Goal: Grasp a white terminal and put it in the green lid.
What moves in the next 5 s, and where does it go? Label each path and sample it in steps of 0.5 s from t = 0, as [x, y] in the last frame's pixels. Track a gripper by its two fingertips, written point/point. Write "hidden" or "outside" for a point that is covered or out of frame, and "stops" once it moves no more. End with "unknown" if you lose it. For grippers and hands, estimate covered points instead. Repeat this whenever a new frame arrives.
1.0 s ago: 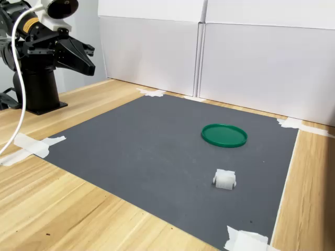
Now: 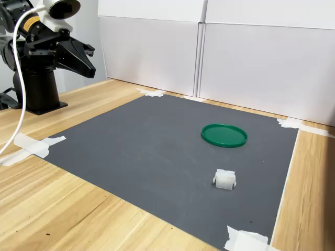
black robot gripper: [92, 74]/[94, 72] [111, 52]/[113, 50] [132, 38]/[134, 36] [165, 54]/[167, 52] [192, 72]/[193, 69] [212, 104]/[213, 100] [227, 120]/[227, 116] [229, 141]/[229, 133] [231, 162]/[231, 149] [230, 175]/[230, 162] [228, 183]/[228, 171]

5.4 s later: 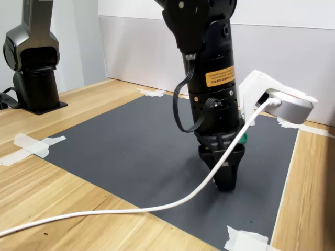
white terminal block: [225, 179] [231, 141] [238, 104] [225, 96] [225, 111] [223, 124] [224, 127] stops
black robot gripper: [226, 189]/[226, 179] [234, 150]/[231, 141] [241, 110]/[236, 104] [228, 100]/[222, 96] [228, 115]/[222, 110] [227, 128]/[221, 123] [239, 123]/[224, 117] [227, 71]/[213, 67] [208, 9]/[197, 6] [147, 5]/[144, 3] [114, 40]/[111, 38]

